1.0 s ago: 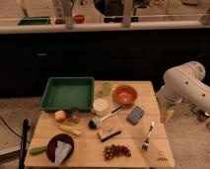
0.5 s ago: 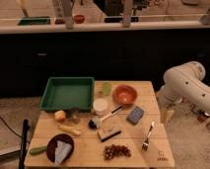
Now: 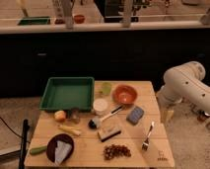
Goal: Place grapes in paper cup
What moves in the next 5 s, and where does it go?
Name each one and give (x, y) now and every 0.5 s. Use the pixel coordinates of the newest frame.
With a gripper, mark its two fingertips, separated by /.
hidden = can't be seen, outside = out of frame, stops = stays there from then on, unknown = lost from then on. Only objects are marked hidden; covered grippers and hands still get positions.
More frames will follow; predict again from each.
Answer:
robot's right gripper: (164, 124)/(157, 100) (164, 124)/(157, 100) (164, 124)/(157, 100) (163, 125)/(157, 101) (163, 129)/(155, 104) (164, 136)/(154, 110) (166, 140)/(153, 114) (164, 140)/(150, 115) (166, 147)/(149, 121) (165, 153)/(147, 127) (161, 153)/(143, 127)

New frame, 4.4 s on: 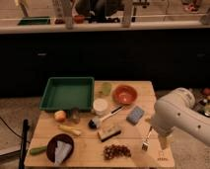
robot's right gripper: (165, 151)/(147, 125) (162, 152)/(144, 127) (161, 162)/(141, 136) (156, 164)/(137, 138) outside/(134, 143) outside/(131, 146) outside/(128, 147) outside/(126, 148) outside/(125, 148) outside/(124, 149) outside/(128, 152)

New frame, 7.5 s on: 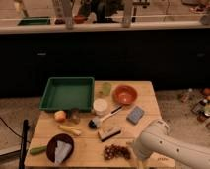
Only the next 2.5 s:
robot's right gripper: outside/(128, 147) outside/(124, 147) outside/(121, 144) (126, 167)/(118, 142) (125, 166)/(118, 141) (124, 158)/(121, 147)

